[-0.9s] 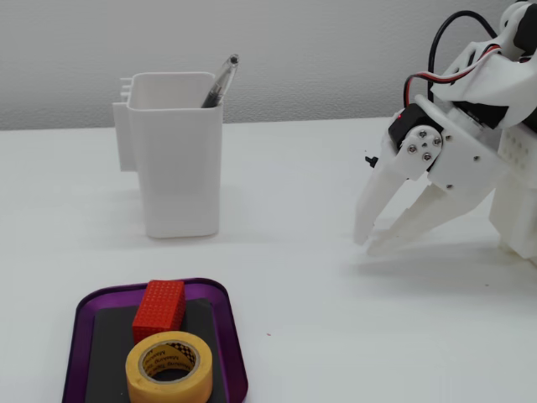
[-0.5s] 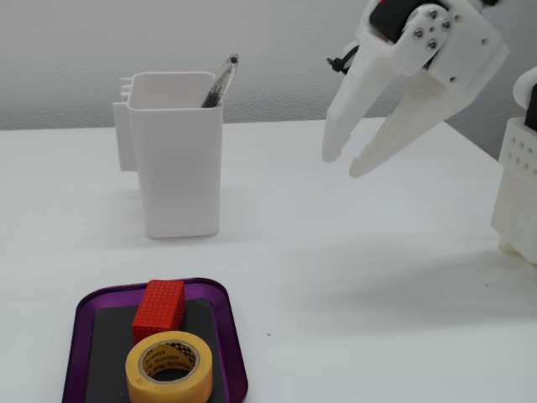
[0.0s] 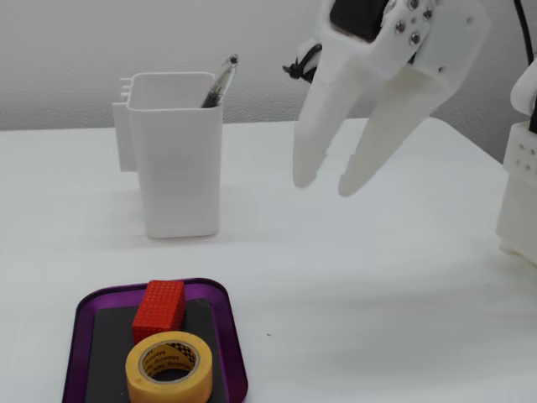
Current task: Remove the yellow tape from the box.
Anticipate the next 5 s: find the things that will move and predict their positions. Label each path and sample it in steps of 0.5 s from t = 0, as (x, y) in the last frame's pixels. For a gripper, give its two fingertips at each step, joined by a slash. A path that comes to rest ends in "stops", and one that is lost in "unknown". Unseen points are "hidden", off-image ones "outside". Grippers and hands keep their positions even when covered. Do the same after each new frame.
yellow tape roll: (169, 371) (169, 371) (169, 371) (169, 371) (169, 371) (169, 371) (170, 372) (174, 375) (198, 353) (251, 293) (305, 232)
gripper: (329, 170)/(312, 158) (267, 278)/(251, 261) (245, 335)/(230, 316) (214, 332)/(201, 312) (225, 342)/(212, 322) (222, 349)/(212, 332) (217, 352)/(208, 337) (218, 349)/(217, 348) (221, 343)/(220, 342) (213, 197)/(213, 196) (337, 199)/(336, 198)

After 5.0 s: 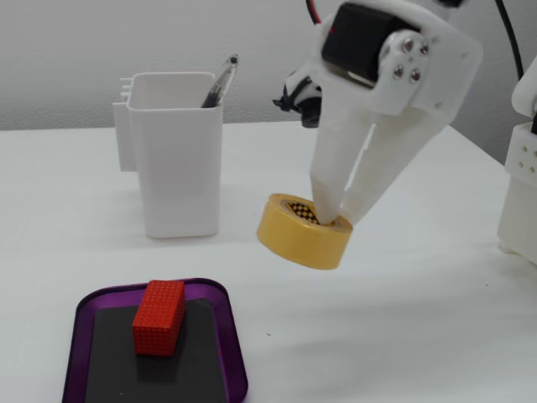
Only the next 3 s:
yellow tape roll: (305, 232) (344, 316) (344, 335) stops
gripper: (337, 199)/(336, 198) (370, 275)/(369, 274) (377, 270)/(357, 254) (367, 122)/(354, 110) (393, 226)/(384, 213) (397, 229)/(397, 228) (397, 229)/(397, 229)

